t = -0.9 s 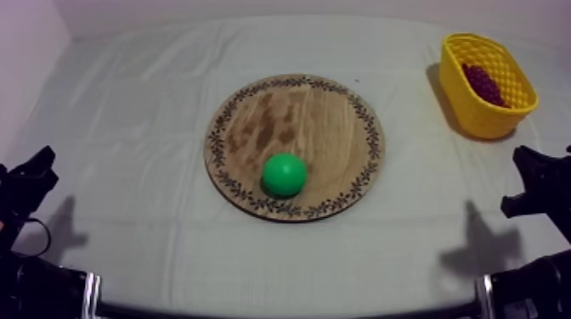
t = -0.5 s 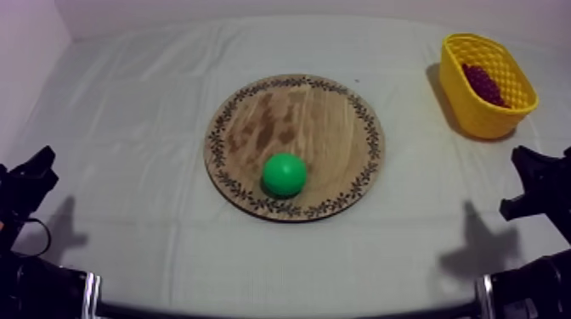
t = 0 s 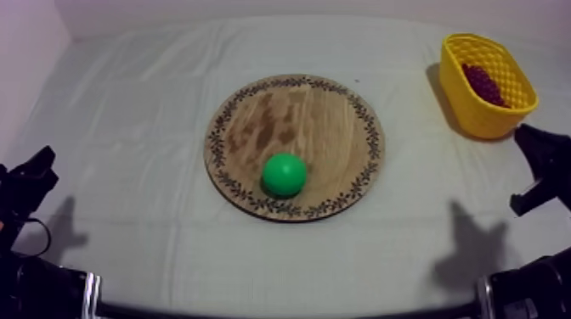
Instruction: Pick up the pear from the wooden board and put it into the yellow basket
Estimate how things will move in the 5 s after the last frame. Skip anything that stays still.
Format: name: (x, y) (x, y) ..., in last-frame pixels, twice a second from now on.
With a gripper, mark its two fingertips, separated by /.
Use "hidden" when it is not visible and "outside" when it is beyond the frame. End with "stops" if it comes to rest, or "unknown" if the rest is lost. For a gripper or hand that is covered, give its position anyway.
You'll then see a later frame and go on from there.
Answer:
round green pear: (285, 175) (285, 175) (285, 175) (285, 175) (285, 175) (285, 175) (285, 175) (285, 175) (286, 175) (287, 175) (329, 143)
robot's right gripper: (521, 134)/(522, 134) (505, 65)/(505, 65) (420, 46)/(421, 45) (340, 74)/(342, 73) (299, 107)/(300, 106) (287, 124)/(295, 120) (255, 134)/(325, 103) (262, 159)/(327, 127) (261, 178)/(318, 147) (270, 182)/(313, 157) (279, 166)/(317, 143)

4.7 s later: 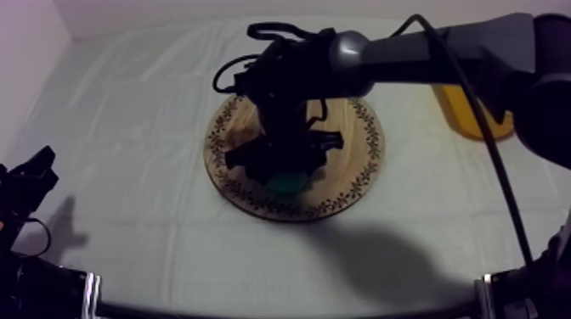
round green pear: (287, 176) (357, 121) (427, 66) (497, 11) (494, 69) (491, 113) stops
robot's right gripper: (271, 178)/(309, 156) (297, 135)/(337, 112) (391, 28)/(431, 15) (476, 14)/(512, 10) (480, 73)/(514, 69) (470, 64)/(516, 61) (502, 48)/(542, 49) (521, 114)/(548, 112) (522, 154)/(527, 153) (521, 157)/(522, 157) unknown

